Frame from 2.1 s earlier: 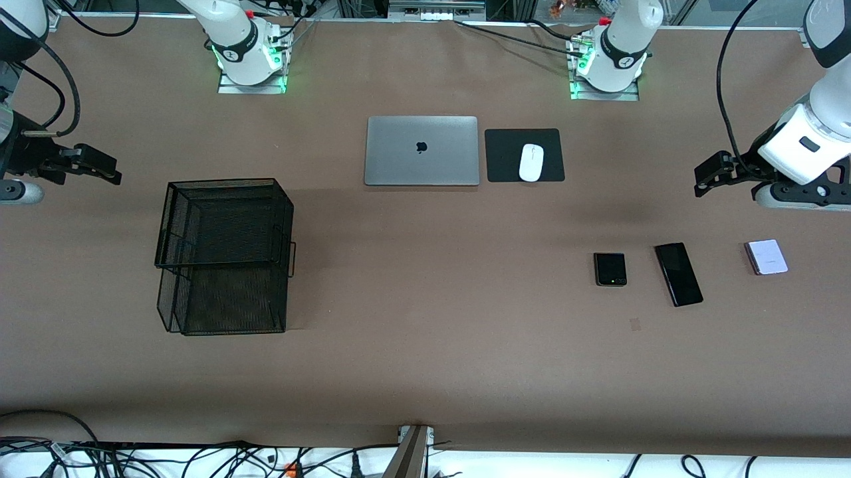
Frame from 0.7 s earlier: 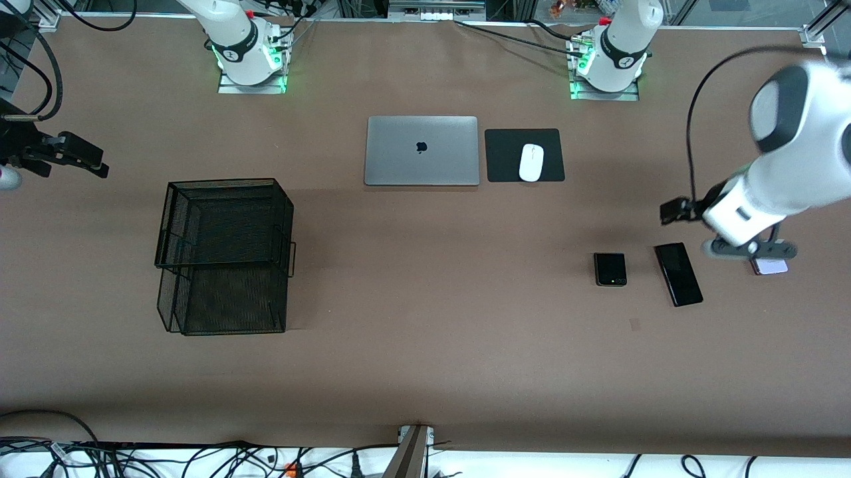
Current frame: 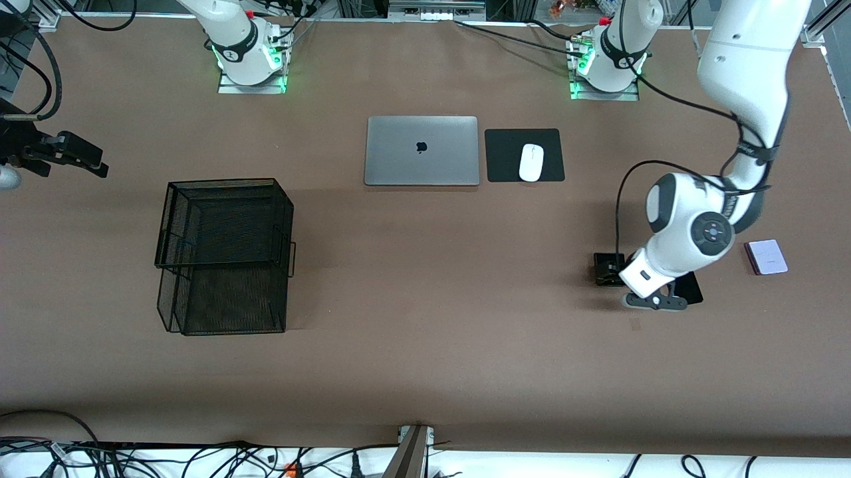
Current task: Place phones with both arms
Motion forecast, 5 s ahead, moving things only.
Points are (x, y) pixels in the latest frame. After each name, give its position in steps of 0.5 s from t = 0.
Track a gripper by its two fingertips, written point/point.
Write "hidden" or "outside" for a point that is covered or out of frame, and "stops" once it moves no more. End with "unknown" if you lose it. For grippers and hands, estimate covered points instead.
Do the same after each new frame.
small square black phone: (610, 270) (610, 270) (610, 270) (574, 267) (489, 258) (421, 244) stops
robot's left gripper: (600, 279)/(636, 282) (592, 271)/(626, 274) (592, 268)/(620, 271) (570, 268)/(600, 274) (461, 252)/(490, 254) (406, 242)/(434, 240) (426, 261)/(461, 256) (565, 278)/(607, 272) (660, 285)/(699, 279) stops
robot's right gripper: (51, 172)/(104, 173) (51, 172)/(104, 173) (51, 172)/(104, 173) (51, 172)/(104, 173) (51, 172)/(104, 173) (53, 173)/(105, 174) (58, 174)/(111, 175) (158, 200)/(207, 196) (353, 196)/(396, 195) (399, 217)/(436, 216) (401, 234)/(434, 232)

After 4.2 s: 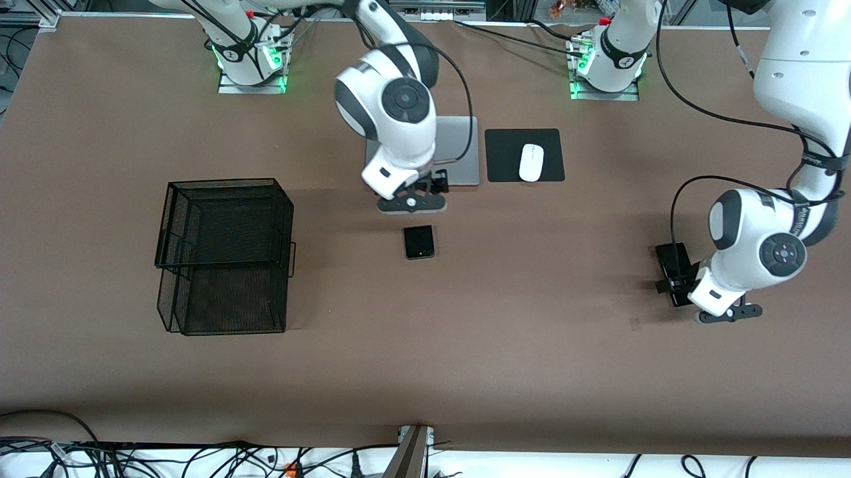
small square black phone: (419, 242) (419, 242) (419, 242) (419, 242) (347, 224) (253, 214) (176, 219) (191, 226) stops
long black smartphone: (678, 274) (678, 274) (678, 274) (678, 274) (677, 270) (663, 266) (586, 257) (442, 241) (417, 233) stops
robot's left gripper: (661, 289)/(697, 284) (659, 285)/(693, 280) (664, 283)/(698, 279) (665, 276)/(698, 272) (666, 275)/(693, 271) (659, 265)/(690, 264) (565, 253)/(596, 260) (422, 242)/(449, 247) (402, 241)/(434, 243) (488, 257)/(526, 250) (635, 266)/(679, 260)
robot's right gripper: (390, 198)/(429, 197) (399, 227)/(434, 226) (402, 235)/(435, 234) (406, 236)/(434, 235) (356, 215)/(390, 218) (207, 211)/(243, 212) (162, 209)/(194, 210) (175, 216)/(207, 217) (148, 212)/(191, 213) (152, 208)/(197, 208) (293, 211)/(335, 216)

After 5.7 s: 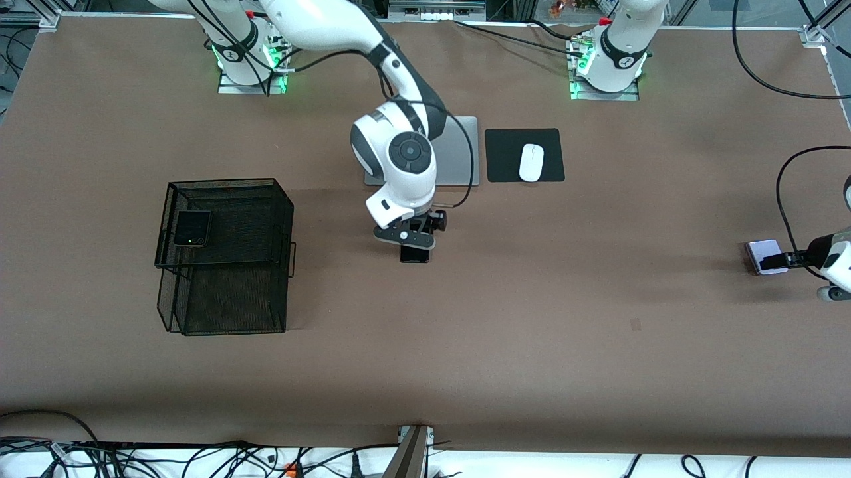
long black smartphone: (415, 232) (415, 232) (414, 225) (414, 218) (372, 211) (264, 204) (237, 209) (242, 217) stops
lilac folded phone: (766, 256) (766, 256) (769, 256) (772, 256) (724, 254) (595, 248) (459, 234) (423, 237) stops
robot's left gripper: (762, 265)/(799, 262) (753, 262)/(786, 260) (752, 259)/(781, 257) (750, 261)/(778, 259) (744, 255)/(778, 258) (595, 244)/(623, 254) (445, 234)/(474, 241) (405, 234)/(433, 236) (423, 237)/(459, 239) (570, 233)/(618, 235) (704, 216)/(760, 215)
robot's right gripper: (394, 224)/(430, 231) (396, 232)/(430, 238) (397, 235)/(428, 241) (404, 231)/(432, 236) (369, 204)/(402, 210) (228, 205)/(263, 207) (220, 217)/(251, 216) (219, 223)/(257, 223) (192, 213)/(235, 212) (236, 216)/(279, 216) (376, 208)/(416, 211)

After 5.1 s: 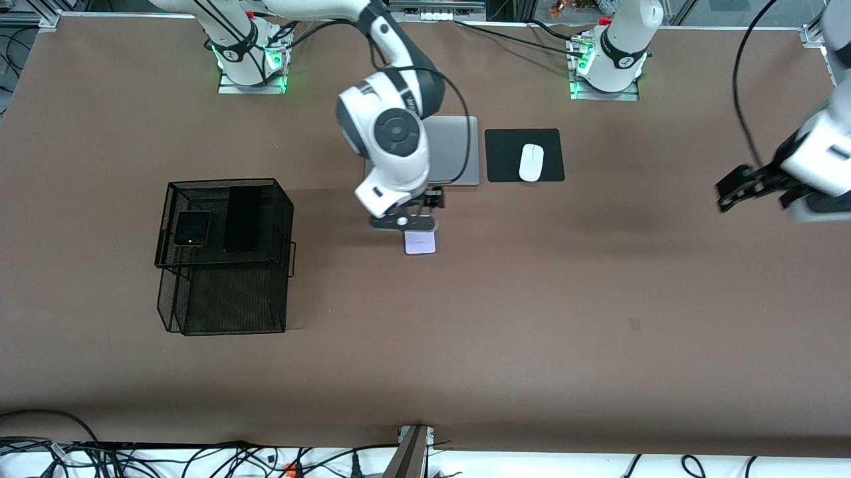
lilac folded phone: (420, 238) (420, 238) (420, 238) (422, 236) (412, 234) (341, 247) (211, 294) (216, 298) (222, 302) stops
robot's left gripper: (718, 208)/(774, 205) (728, 193)/(778, 194) (717, 190)/(772, 193) (718, 188)/(773, 192) (715, 187)/(771, 191) stops
robot's right gripper: (387, 207)/(426, 210) (394, 225)/(429, 226) (399, 229)/(433, 229) (404, 232)/(434, 231) (408, 221)/(438, 221) (319, 233)/(356, 237) (190, 280)/(228, 280) (203, 307)/(237, 307) (211, 305)/(244, 304) (204, 293)/(241, 293) (154, 274)/(197, 273)

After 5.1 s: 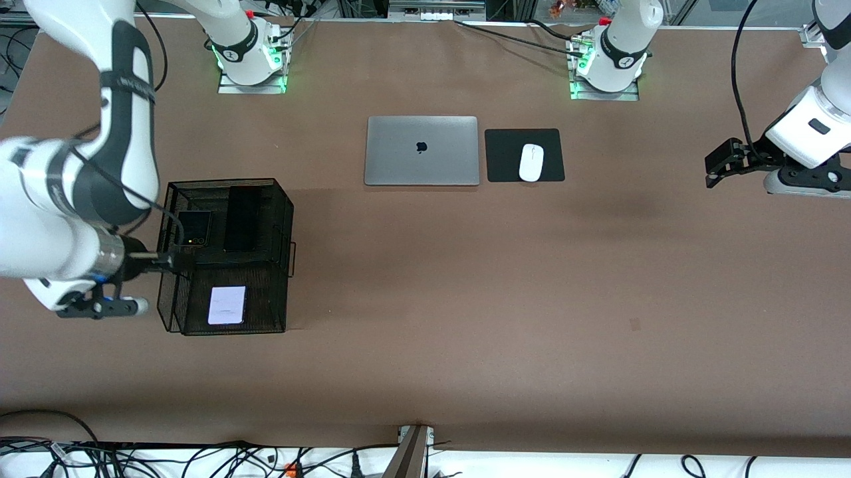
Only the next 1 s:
robot's right gripper: (148, 268)/(192, 267) (116, 216)/(166, 215) (59, 176)/(111, 179)

